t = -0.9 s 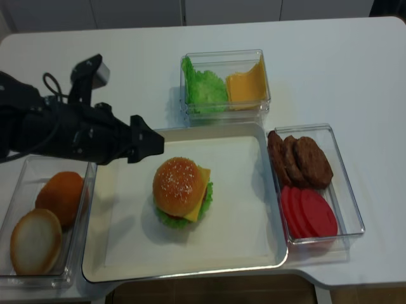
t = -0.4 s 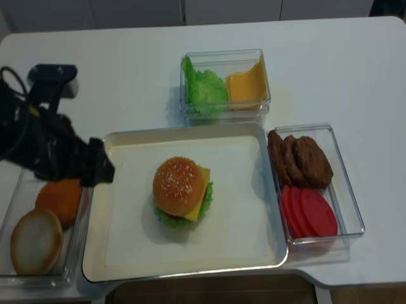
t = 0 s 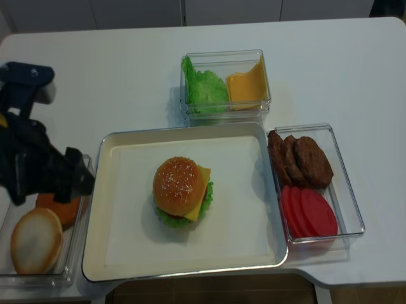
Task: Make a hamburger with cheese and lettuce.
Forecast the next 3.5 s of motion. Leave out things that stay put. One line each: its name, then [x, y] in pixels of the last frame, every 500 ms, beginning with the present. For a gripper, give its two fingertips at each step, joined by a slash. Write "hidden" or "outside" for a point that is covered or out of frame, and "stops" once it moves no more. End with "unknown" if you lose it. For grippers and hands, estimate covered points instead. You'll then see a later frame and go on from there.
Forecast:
black robot gripper: [91, 193]/[95, 180] [51, 213]/[54, 198] [25, 270]/[29, 251] outside outside outside outside outside

